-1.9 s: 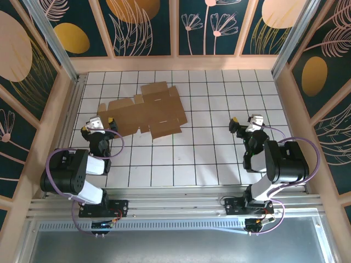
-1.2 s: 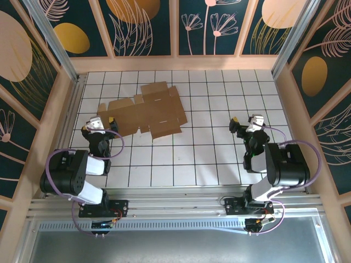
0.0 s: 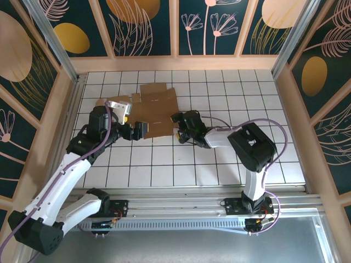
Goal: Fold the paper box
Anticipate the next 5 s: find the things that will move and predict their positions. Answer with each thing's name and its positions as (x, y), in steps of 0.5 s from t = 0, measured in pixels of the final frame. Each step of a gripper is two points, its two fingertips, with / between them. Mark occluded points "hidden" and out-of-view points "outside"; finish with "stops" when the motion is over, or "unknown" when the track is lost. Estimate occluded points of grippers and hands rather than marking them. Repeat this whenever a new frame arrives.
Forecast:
brown cardboard box: (140, 111) (140, 111) (155, 106) (165, 108) (174, 111) (180, 113) (179, 112) (189, 108) (191, 115) (191, 124) (190, 126)
robot's left gripper: (127, 119)/(146, 124) (120, 118)/(140, 121) (118, 116)/(138, 116) (136, 110)/(153, 111) (151, 94)/(163, 109) (171, 71)/(176, 90) (173, 79)/(176, 91) (174, 86)/(174, 87) (184, 98)/(184, 99) (183, 103)/(183, 103) (183, 105)/(182, 108)
robot's right gripper: (172, 119)/(177, 133) (165, 124)/(169, 137) (180, 124)/(180, 124) (221, 104)/(221, 104) (214, 100)/(214, 100) (209, 99)/(209, 99) (208, 96)/(208, 96) (200, 100)/(211, 91) (212, 73)/(227, 75) (200, 92)/(211, 94) (191, 104)/(201, 105)

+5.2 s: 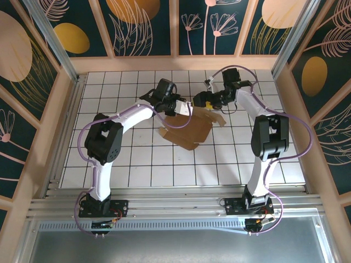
brown cardboard box: (190, 124) (192, 119) (194, 116) stops
robot's left gripper: (185, 104)/(184, 109) (186, 92)/(186, 103) (187, 88)/(189, 93) (188, 89)/(189, 92) (184, 90)/(190, 104) (169, 57)/(182, 61) (177, 92)/(188, 91) (183, 92)/(191, 90) (179, 92)/(190, 91) (165, 94)/(175, 94) (170, 102)/(180, 102)
robot's right gripper: (192, 105)/(202, 107) (204, 94)/(213, 99) (200, 96)/(210, 101) (199, 93)/(208, 98) stops

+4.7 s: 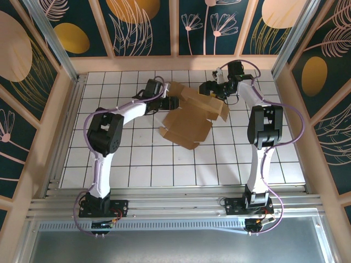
robot's left gripper: (168, 103)/(177, 103) (172, 100)/(181, 101) (177, 103)/(182, 103) (180, 102)/(184, 103) (183, 103)/(185, 104) (181, 102)/(185, 104) (178, 96)/(186, 101) (159, 78)/(170, 82) (169, 77)/(176, 87) (174, 83)/(178, 90) (178, 86)/(178, 86)

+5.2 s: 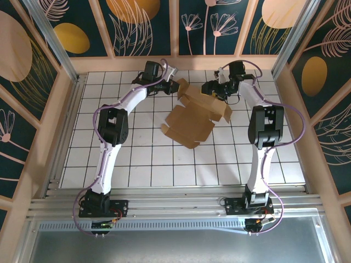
brown cardboard box: (196, 114) (196, 115) (195, 117) (192, 120) (190, 122) (188, 124) (188, 124) (187, 124) (186, 124) (184, 122) (181, 120)
robot's left gripper: (179, 86)/(180, 87) (181, 87)/(181, 87) (177, 90)/(177, 90) (182, 100)/(183, 100) (180, 103)/(185, 104) (176, 112)/(183, 115) (169, 103)/(177, 110) (167, 104)/(174, 112) (172, 97)/(177, 106) (178, 99)/(182, 106) (181, 99)/(185, 105)
robot's right gripper: (201, 93)/(208, 97) (200, 93)/(208, 97) (202, 90)/(210, 94) (200, 93)/(209, 96) (197, 96)/(206, 98) (193, 100)/(203, 100) (193, 99)/(203, 100) (193, 100)/(203, 100) (194, 100)/(203, 102) (193, 102)/(201, 105) (191, 101)/(200, 105)

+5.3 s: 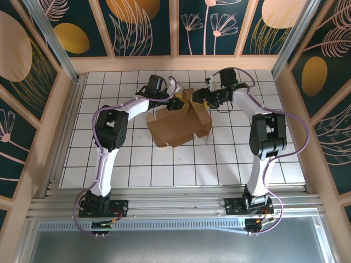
robot's left gripper: (182, 99)/(185, 103) (185, 97)/(187, 100) (187, 96)/(188, 98) (188, 95)/(191, 101) (191, 94)/(192, 95) (189, 96)/(189, 97) (182, 96)/(183, 97) (169, 96)/(174, 97) (163, 95)/(175, 96) (164, 72)/(176, 69) (169, 87)/(179, 85)
robot's right gripper: (191, 101)/(199, 104) (190, 101)/(197, 105) (191, 101)/(197, 105) (190, 100)/(196, 104) (190, 100)/(196, 104) (190, 100)/(197, 104) (196, 89)/(208, 94) (213, 79)/(225, 86) (215, 80)/(227, 89) (203, 86)/(214, 96) (199, 88)/(208, 98)

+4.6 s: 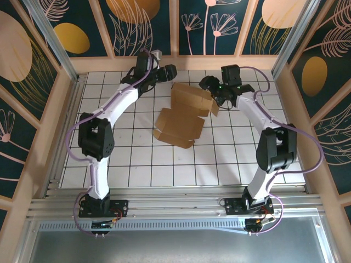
brown cardboard box: (185, 115) (185, 115) (187, 115) (188, 116) (189, 116) (189, 116) (190, 116) (192, 114) stops
robot's left gripper: (163, 73)/(174, 70) (171, 87)/(180, 85) (173, 90)/(180, 88) stops
robot's right gripper: (202, 86)/(212, 96) (199, 87)/(207, 97) (198, 88)/(203, 93) (198, 88)/(204, 94) (209, 86)/(217, 94) (207, 111)/(215, 117) (208, 109)/(214, 114) (205, 107)/(210, 110) (205, 101)/(214, 106) (202, 101)/(209, 104) (201, 104)/(206, 105)

